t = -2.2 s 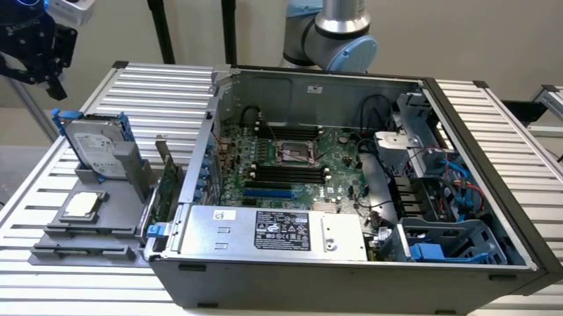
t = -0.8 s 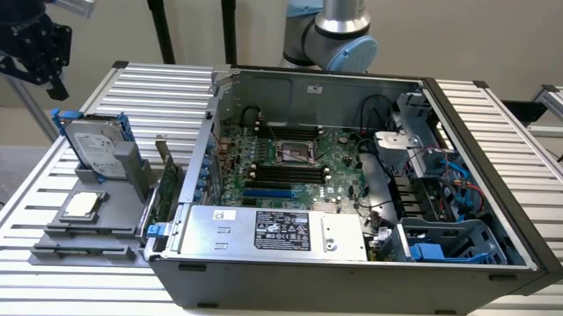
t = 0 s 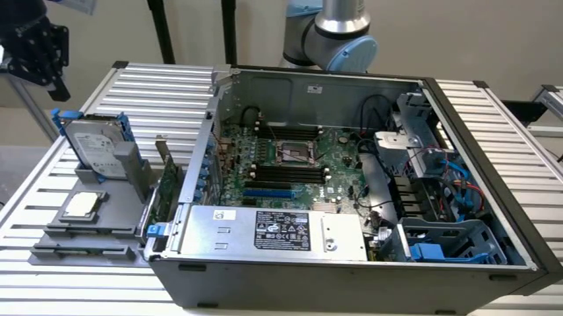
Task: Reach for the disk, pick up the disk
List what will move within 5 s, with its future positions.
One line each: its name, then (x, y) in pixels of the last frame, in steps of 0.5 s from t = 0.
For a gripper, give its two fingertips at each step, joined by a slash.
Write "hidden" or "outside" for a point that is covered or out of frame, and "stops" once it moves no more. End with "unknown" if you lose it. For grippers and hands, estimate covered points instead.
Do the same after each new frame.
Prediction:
black two-finger gripper: (61, 99)/(65, 97) (62, 101)/(67, 97) (63, 103)/(69, 98) (64, 105)/(71, 99) (63, 109)/(73, 99) (59, 112)/(76, 94) (60, 117)/(78, 97) (62, 121)/(80, 101) (64, 126)/(82, 105) (66, 130)/(84, 109) (68, 134)/(86, 113)

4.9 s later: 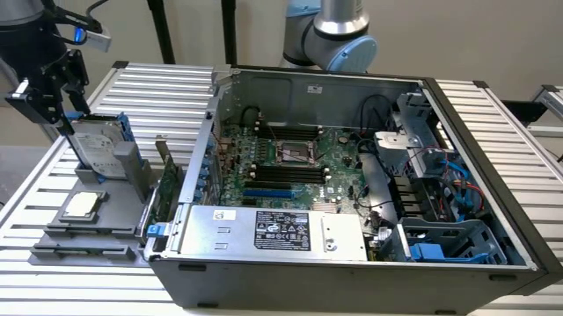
black two-finger gripper: (68, 133)/(85, 112) (69, 137)/(86, 115) (70, 139)/(87, 117) (71, 140)/(87, 117) (72, 139)/(86, 118) (74, 139)/(85, 121) (75, 138)/(84, 122) stops

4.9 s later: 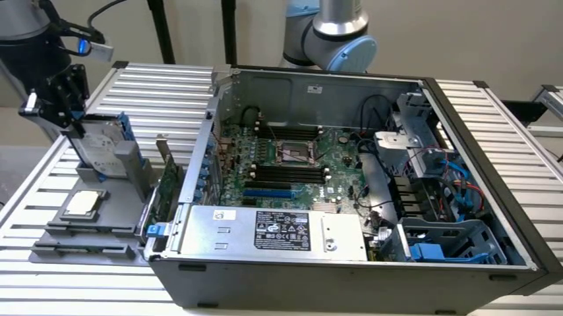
hard disk in blue caddy: (100, 146) (100, 147) (99, 148) (99, 148) (99, 148) (99, 148) (99, 148) (98, 145) (95, 137) (92, 128) (89, 117)
black two-finger gripper: (77, 137)/(83, 126) (76, 139)/(81, 128) (75, 140)/(80, 129) (75, 140)/(80, 129) (75, 140)/(80, 129) (75, 140)/(80, 129) (74, 140)/(80, 129) (73, 136)/(78, 125) (67, 127)/(73, 116) (61, 117)/(67, 106) (56, 105)/(61, 94)

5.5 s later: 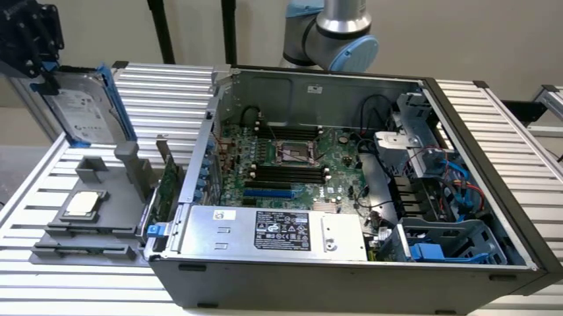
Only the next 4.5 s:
hard disk in blue caddy: (85, 106) (83, 95) (87, 81) (95, 68) (106, 56) (121, 49) (136, 41) (152, 38) (169, 36) (186, 35)
black two-finger gripper: (50, 93)/(55, 83) (47, 80)/(53, 70) (50, 65)/(56, 55) (59, 50)/(64, 40) (71, 37)/(75, 26) (86, 27)/(90, 17) (101, 17)/(104, 7) (118, 12)/(121, 3) (136, 10)/(139, 2) (155, 9)/(157, 1)

